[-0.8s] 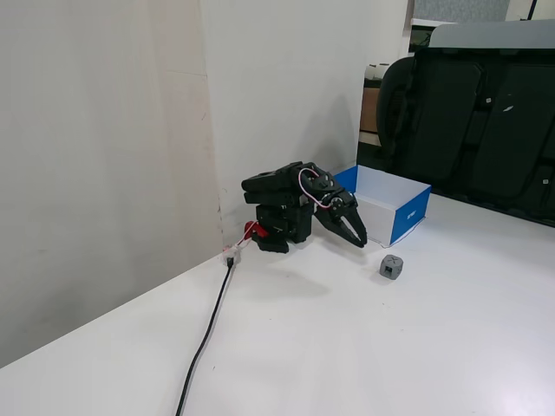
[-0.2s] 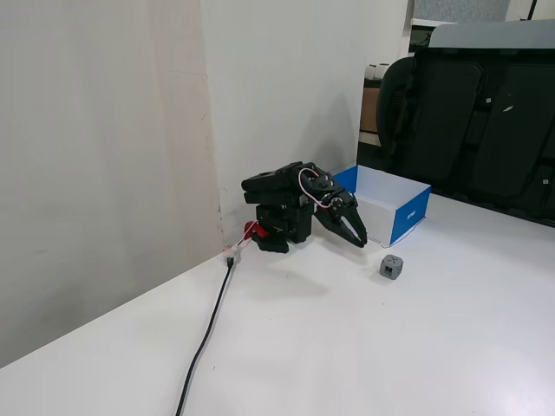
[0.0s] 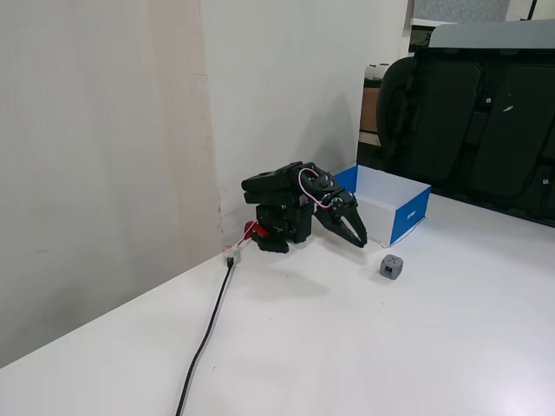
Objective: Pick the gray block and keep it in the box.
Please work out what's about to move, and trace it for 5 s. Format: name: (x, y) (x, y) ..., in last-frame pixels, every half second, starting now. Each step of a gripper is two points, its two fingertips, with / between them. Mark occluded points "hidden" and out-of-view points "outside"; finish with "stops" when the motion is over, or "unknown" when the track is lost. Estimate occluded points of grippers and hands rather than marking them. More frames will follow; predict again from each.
gray block: (391, 267) (391, 267) (391, 267) (391, 267) (391, 267) (391, 267) (388, 265) (397, 189) (388, 165) hidden hidden
black robot gripper: (362, 247)/(366, 243) (365, 245)/(368, 240) (375, 224)/(378, 219) (382, 223)/(394, 218) (382, 243)/(406, 240) (381, 262)/(414, 263) (379, 263)/(400, 266) (397, 197)/(407, 188) (389, 173)/(397, 162) (386, 172)/(400, 160) (401, 179)/(408, 173)

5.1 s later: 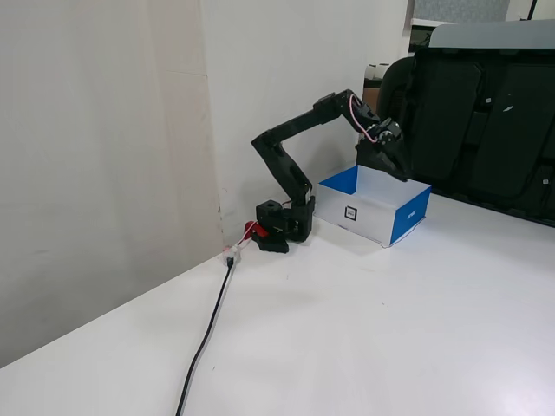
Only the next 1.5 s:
black robot gripper: (405, 181)/(409, 177) (377, 218)/(381, 213) (368, 237)/(372, 232) (362, 248)/(367, 244)

